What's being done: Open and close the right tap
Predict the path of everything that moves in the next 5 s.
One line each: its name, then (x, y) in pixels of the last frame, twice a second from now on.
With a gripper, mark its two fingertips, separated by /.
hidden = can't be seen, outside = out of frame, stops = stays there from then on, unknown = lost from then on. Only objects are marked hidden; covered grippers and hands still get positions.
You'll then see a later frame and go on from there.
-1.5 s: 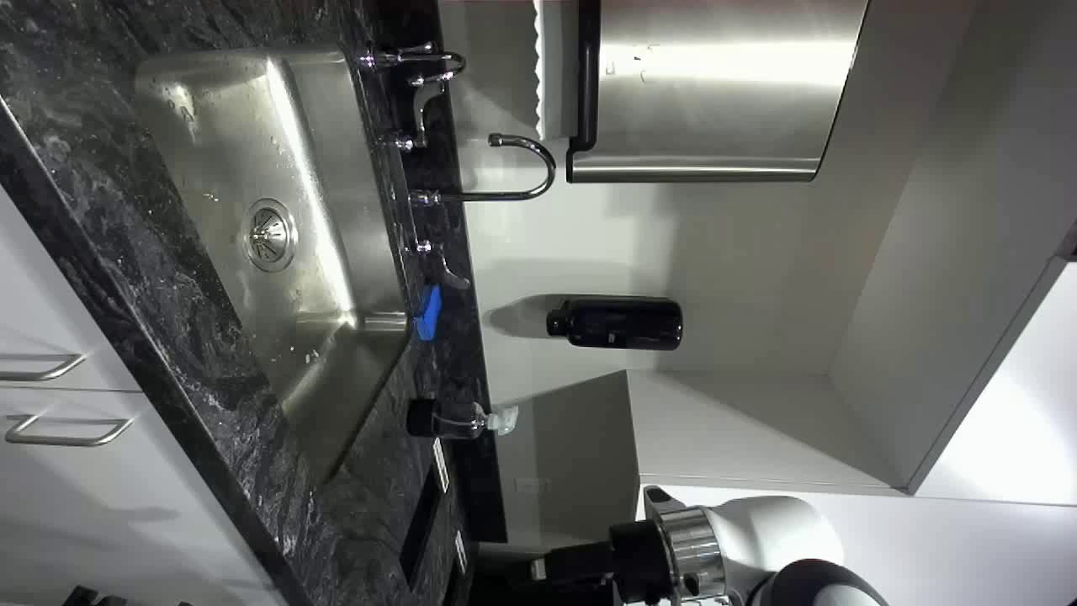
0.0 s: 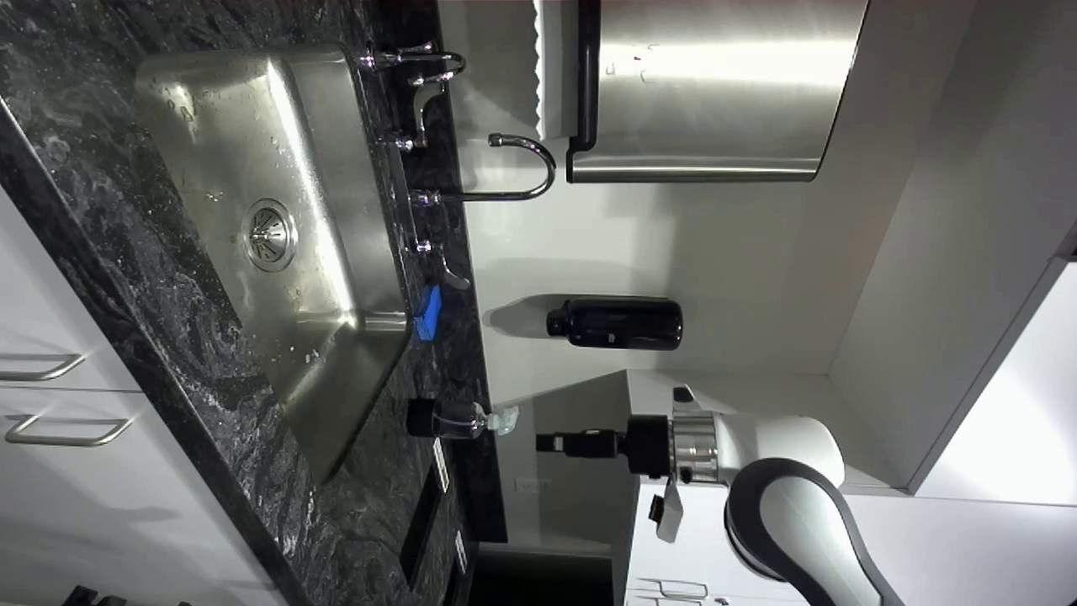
gripper: (554, 438)/(538, 442) (544, 400)/(526, 405) (548, 397)/(525, 405) (544, 357)/(517, 376) (529, 327)/(503, 355) (514, 309)/(488, 338) (513, 309)/(487, 338) (502, 302)/(478, 329) (496, 283)/(471, 310) (484, 274)/(460, 299) (475, 273)/(451, 298)

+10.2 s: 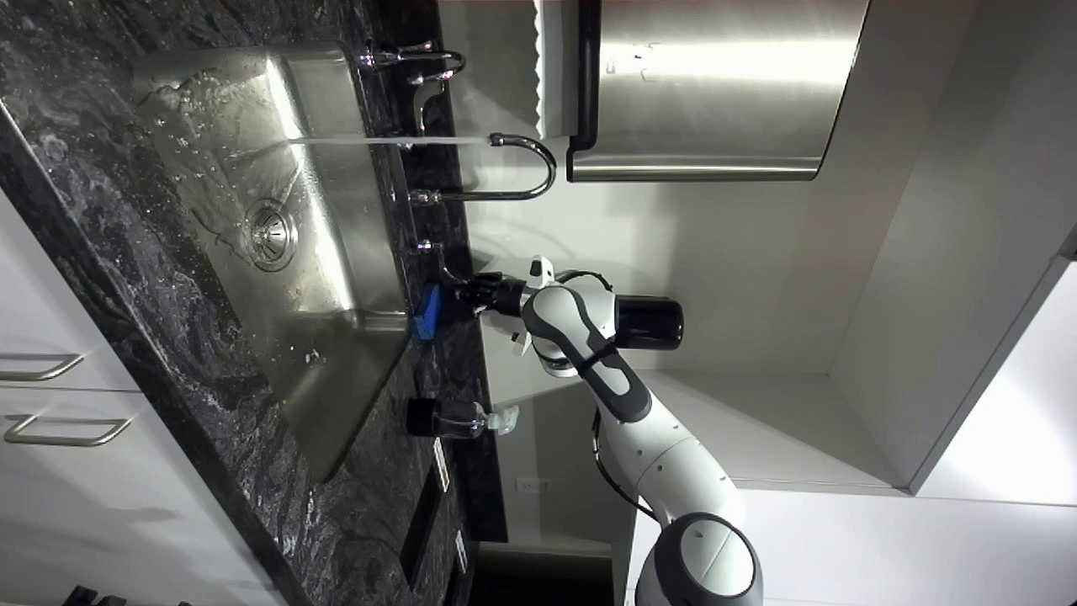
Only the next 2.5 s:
gripper: (452, 286)/(448, 289) (452, 286)/(449, 289) (453, 284)/(450, 288) (457, 280)/(452, 285) (486, 256)/(468, 273) (507, 259)/(486, 278)

